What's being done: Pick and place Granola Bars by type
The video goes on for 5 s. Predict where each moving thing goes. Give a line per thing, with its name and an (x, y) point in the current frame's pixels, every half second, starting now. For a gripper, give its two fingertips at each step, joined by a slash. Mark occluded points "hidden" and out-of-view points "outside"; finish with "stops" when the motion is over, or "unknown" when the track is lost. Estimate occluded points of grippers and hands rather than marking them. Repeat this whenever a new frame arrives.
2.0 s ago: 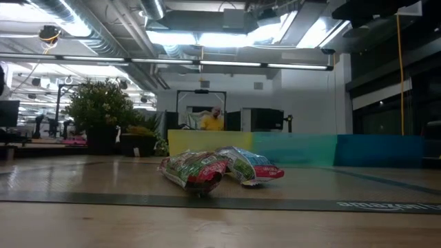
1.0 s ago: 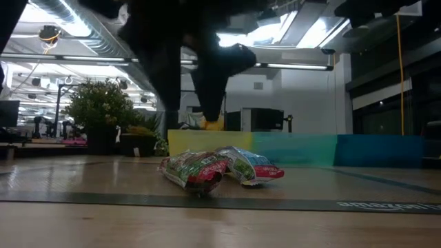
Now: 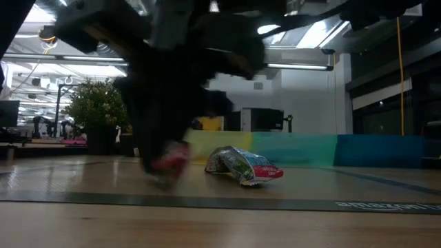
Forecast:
green and red granola bar: (167, 162) (178, 131) (189, 101) (200, 70) (203, 98) (206, 127) (205, 149) (205, 154) stops
robot's left gripper: (158, 172)/(150, 171) (193, 33)/(193, 31) (217, 45)/(217, 44) (207, 71)/(208, 71) (217, 94)/(218, 94) (217, 125)/(217, 125) (216, 135)/(217, 135) (217, 113)/(221, 112) (234, 30)/(233, 23) outside (252, 72)/(234, 69)

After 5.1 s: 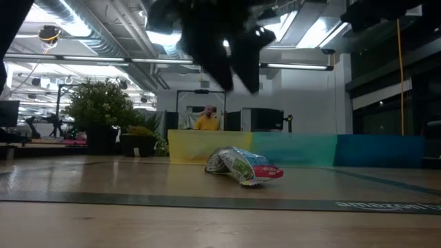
blue, white and red granola bar: (243, 166) (241, 165) (239, 156) (250, 32) (242, 59) (220, 129) (217, 147) (216, 152) stops
robot's left gripper: (252, 94)/(229, 92) (254, 153)/(228, 157) (233, 162)/(221, 163) (247, 40)/(247, 40) (246, 58)/(246, 58) (225, 122)/(225, 122) (219, 139)/(220, 140) (222, 84)/(228, 77) outside (142, 3)/(142, 3) (110, 4)/(110, 4)
robot's right gripper: (347, 14)/(344, 16) (353, 27)/(350, 30) (354, 29)/(351, 31) (355, 30)/(352, 32) (354, 29)/(351, 31) (342, 35)/(340, 37) (336, 40)/(335, 41) (356, 33)/(354, 35) (352, 41)/(351, 43) (350, 41)/(350, 43) (350, 49)/(349, 51)

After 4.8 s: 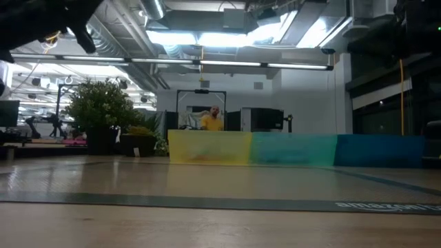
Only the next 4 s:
robot's left gripper: outside (107, 17)/(107, 17) (111, 30)/(111, 30) (117, 57)/(117, 57) stops
robot's right gripper: (350, 47)/(349, 48) (350, 54)/(350, 56) (350, 55)/(350, 56) (351, 54)/(350, 56) (345, 48)/(344, 51) (355, 57)/(354, 57) stops

